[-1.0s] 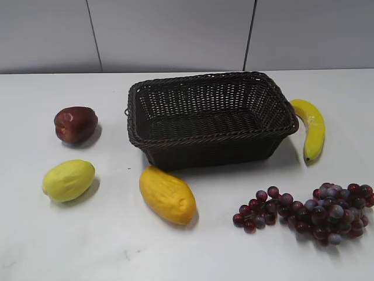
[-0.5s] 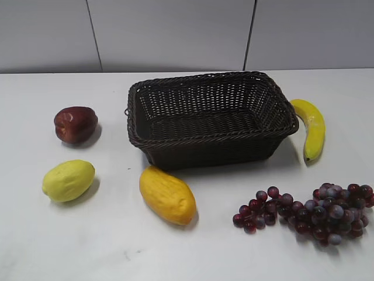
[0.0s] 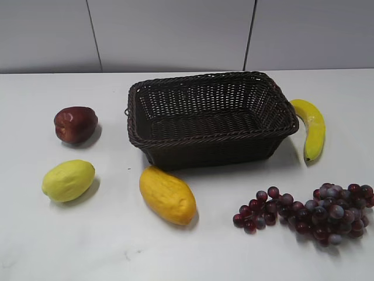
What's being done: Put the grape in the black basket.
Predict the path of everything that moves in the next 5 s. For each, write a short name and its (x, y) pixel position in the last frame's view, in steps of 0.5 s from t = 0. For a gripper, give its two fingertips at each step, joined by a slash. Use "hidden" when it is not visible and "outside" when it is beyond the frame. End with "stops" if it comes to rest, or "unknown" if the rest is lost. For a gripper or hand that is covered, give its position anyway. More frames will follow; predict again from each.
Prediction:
purple grape bunch: (311, 212) (311, 212) (310, 216) (309, 222) (311, 195) (307, 78) (224, 16) (213, 119) stops
black robot gripper: outside (343, 207)/(359, 216) (339, 211)/(358, 221) (332, 219)/(355, 228) (328, 182)/(351, 191) (332, 39)/(346, 50) outside (224, 42)/(252, 39) (307, 59)/(342, 59) outside outside

